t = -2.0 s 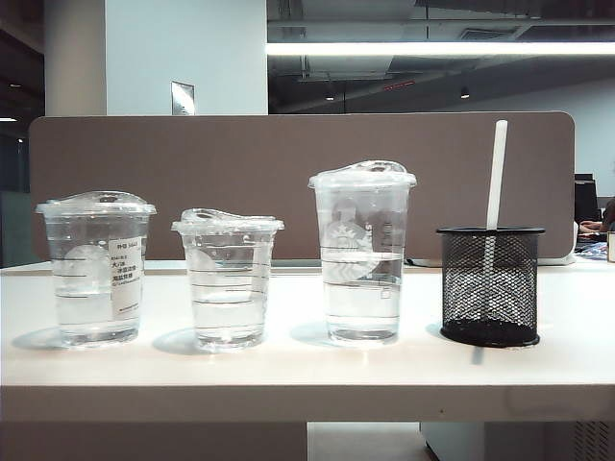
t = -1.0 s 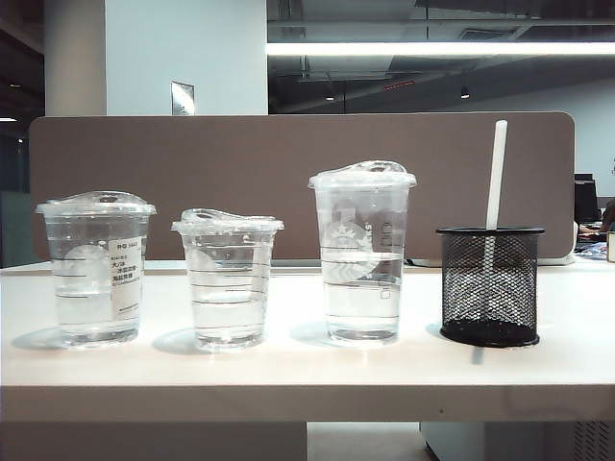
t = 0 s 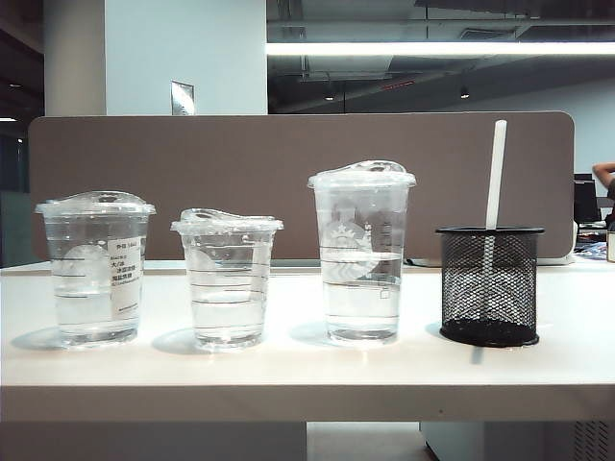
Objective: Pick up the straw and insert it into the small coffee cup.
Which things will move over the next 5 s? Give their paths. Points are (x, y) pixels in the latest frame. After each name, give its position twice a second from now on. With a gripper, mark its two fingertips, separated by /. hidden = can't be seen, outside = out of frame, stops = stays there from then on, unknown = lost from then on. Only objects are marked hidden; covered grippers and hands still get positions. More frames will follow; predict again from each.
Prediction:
robot's right gripper: outside outside outside outside (605, 167)/(607, 167) (608, 210)/(610, 211) (556, 195)/(578, 198) (513, 212)/(543, 213) (504, 222)/(544, 221) (464, 217)/(499, 214) (471, 214)/(485, 212)

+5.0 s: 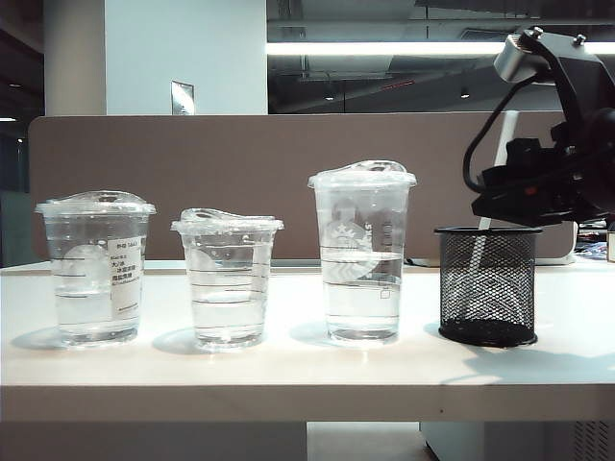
white straw: (486, 218) (492, 209) (477, 195) (453, 119) (406, 7) (282, 23) (230, 77) (229, 94) (226, 133) (217, 184) (212, 213)
black mesh pen holder: (488, 286) (476, 285) (468, 284) (460, 282) stops
robot's right gripper: (470, 213)/(486, 212) (471, 194)/(477, 193) (461, 175)/(465, 175) (451, 79)/(455, 79) outside outside outside (215, 13)/(219, 15) (213, 54)/(217, 56) (161, 58)/(234, 88) outside

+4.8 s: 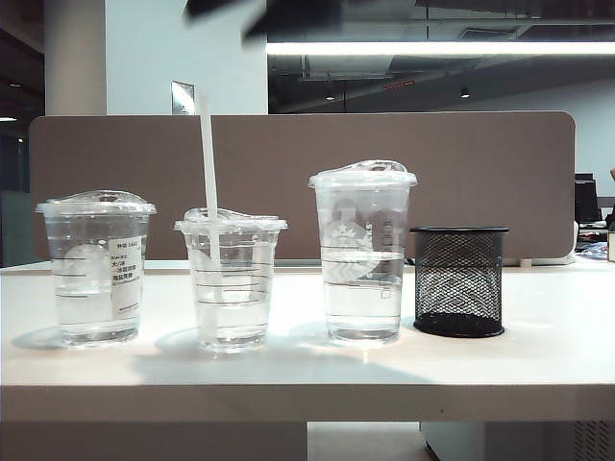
robot's right gripper: outside/(239, 5) outside outside outside (594, 167)/(595, 168) (603, 210)/(605, 210) (613, 204)/outside outside outside outside outside

